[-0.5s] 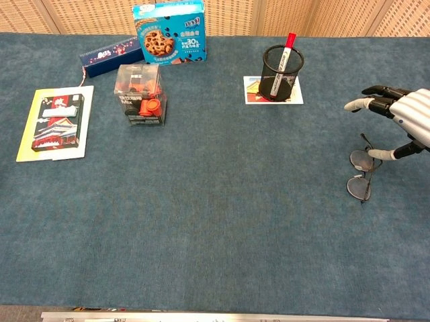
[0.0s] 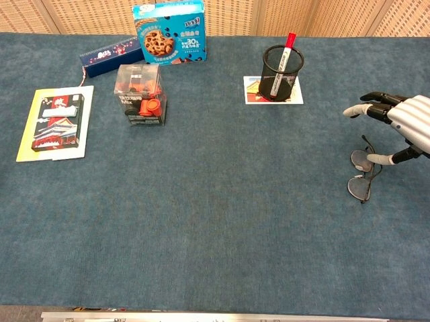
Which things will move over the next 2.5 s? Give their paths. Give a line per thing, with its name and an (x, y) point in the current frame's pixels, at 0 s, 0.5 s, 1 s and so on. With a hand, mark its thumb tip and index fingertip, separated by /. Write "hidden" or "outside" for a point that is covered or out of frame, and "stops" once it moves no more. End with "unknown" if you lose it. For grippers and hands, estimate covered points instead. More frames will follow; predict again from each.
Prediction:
dark-framed eyeglasses: (363, 172) (366, 178) (368, 181) stops
white and black robot hand: (368, 157)/(344, 113) (370, 165)/(346, 122) (371, 170)/(348, 130) (369, 170)/(345, 127) (369, 158)/(347, 111) outside

